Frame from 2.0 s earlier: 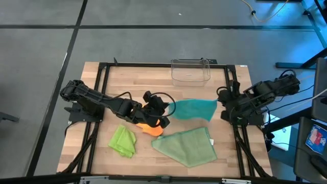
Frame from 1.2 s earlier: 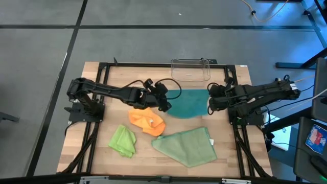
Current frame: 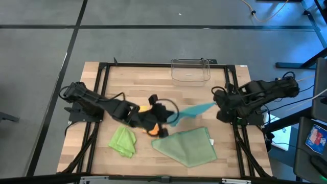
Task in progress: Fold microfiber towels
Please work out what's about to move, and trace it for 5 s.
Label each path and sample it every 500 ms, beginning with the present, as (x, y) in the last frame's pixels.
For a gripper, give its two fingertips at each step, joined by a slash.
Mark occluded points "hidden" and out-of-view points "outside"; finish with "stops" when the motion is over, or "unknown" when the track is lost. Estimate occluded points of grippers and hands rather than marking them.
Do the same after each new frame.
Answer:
teal microfiber towel: (190, 112) (186, 110) (182, 107) (180, 105) (187, 110) (192, 134) (184, 125) (181, 118) (180, 120) (179, 122) (178, 123)
robot's left gripper: (174, 113)/(174, 113) (170, 110)/(170, 110) (163, 96)/(163, 96) (163, 94)/(163, 94) (167, 112)/(167, 112) (169, 127)/(169, 127) (167, 112)/(167, 112) (159, 102)/(159, 102) (159, 108)/(159, 108) (158, 117)/(158, 117) (161, 124)/(161, 124)
robot's right gripper: (216, 105)/(216, 105) (216, 107)/(217, 107) (209, 91)/(210, 91) (205, 86)/(205, 86) (214, 104)/(214, 104) (217, 115)/(217, 115) (212, 104)/(212, 104) (207, 99)/(207, 99) (205, 101)/(205, 101) (203, 113)/(203, 113) (204, 121)/(204, 121)

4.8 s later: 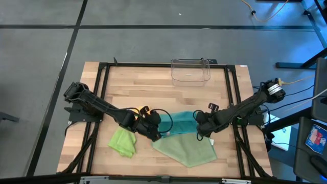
robot's left gripper: (161, 122)/(161, 122) (162, 128)/(162, 128) (162, 134)/(162, 134) (162, 133)/(163, 133) (162, 130)/(164, 134) (161, 122)/(163, 125) (162, 118)/(163, 121) (162, 115)/(164, 119) (157, 111)/(158, 114) (160, 108)/(162, 111) (160, 111)/(161, 114)
robot's right gripper: (204, 119)/(204, 119) (203, 125)/(203, 125) (202, 130)/(202, 130) (200, 132)/(200, 130) (204, 133)/(205, 132) (206, 125)/(206, 124) (207, 129)/(208, 124) (201, 116)/(203, 110) (196, 112)/(198, 106) (198, 107)/(200, 102) (198, 107)/(200, 102)

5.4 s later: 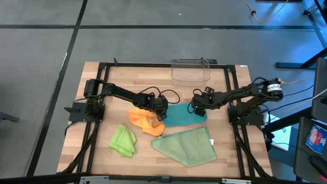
robot's right gripper: (199, 102)/(201, 97) (208, 106)/(211, 101) (205, 105)/(209, 101) (216, 103)/(219, 100) (199, 105)/(201, 103) (203, 102)/(205, 101) (202, 104)/(205, 104) (201, 104)/(204, 103) (199, 104)/(202, 103) (200, 104)/(200, 104) (201, 98)/(201, 98)

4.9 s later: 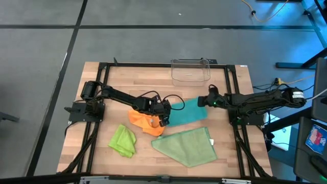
teal microfiber towel: (185, 112) (187, 107) (187, 106) (187, 106) (187, 106) (187, 106) (187, 106) (187, 106) (187, 106) (186, 107) (182, 114)
robot's left gripper: (166, 110)/(167, 113) (166, 110)/(167, 113) (166, 110)/(167, 113) (166, 109)/(167, 112) (155, 97)/(157, 101) (154, 101)/(156, 105) stops
robot's right gripper: (200, 99)/(201, 99) (201, 91)/(202, 91) (202, 90)/(204, 90) (188, 102)/(190, 99) (177, 118)/(177, 114) (170, 121)/(170, 113) (171, 125)/(171, 116) (172, 123)/(172, 115) (174, 122)/(174, 120) (175, 116)/(175, 116) (180, 108)/(180, 107)

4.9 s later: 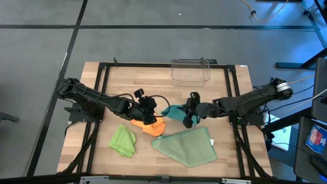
teal microfiber towel: (181, 113) (184, 117) (186, 121) (186, 121) (188, 118) (191, 107) (193, 101) stops
robot's left gripper: (154, 100)/(156, 104) (154, 100)/(156, 104) (154, 100)/(156, 104) (154, 100)/(156, 104) (154, 100)/(156, 104) (154, 100)/(156, 104) (154, 99)/(156, 103) (150, 93)/(153, 96) (136, 81)/(139, 84) stops
robot's right gripper: (178, 108)/(178, 107) (185, 116)/(185, 116) (191, 121)/(193, 119) (193, 119)/(198, 114) (186, 127)/(189, 122) (193, 109)/(195, 104) (187, 109)/(189, 103) (163, 124)/(164, 118) (153, 131)/(154, 125) (147, 128)/(148, 123) (145, 128)/(146, 123)

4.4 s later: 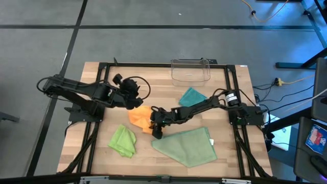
orange microfiber towel: (147, 120) (147, 120) (147, 120) (149, 118) (159, 107) (170, 97) (171, 93) (171, 91) stops
robot's left gripper: (137, 82)/(140, 86) (137, 83)/(140, 86) (137, 83)/(140, 86) (137, 83)/(140, 86) (137, 83)/(140, 86) (152, 94)/(154, 98) (157, 94)/(160, 101) (161, 93)/(165, 102) (163, 90)/(167, 100) (163, 88)/(167, 97) (162, 89)/(164, 93)
robot's right gripper: (149, 128)/(150, 124) (145, 128)/(146, 122) (143, 126)/(144, 122) (148, 118)/(148, 117) (166, 94)/(166, 94) (173, 82)/(173, 82) (175, 78)/(176, 78) stops

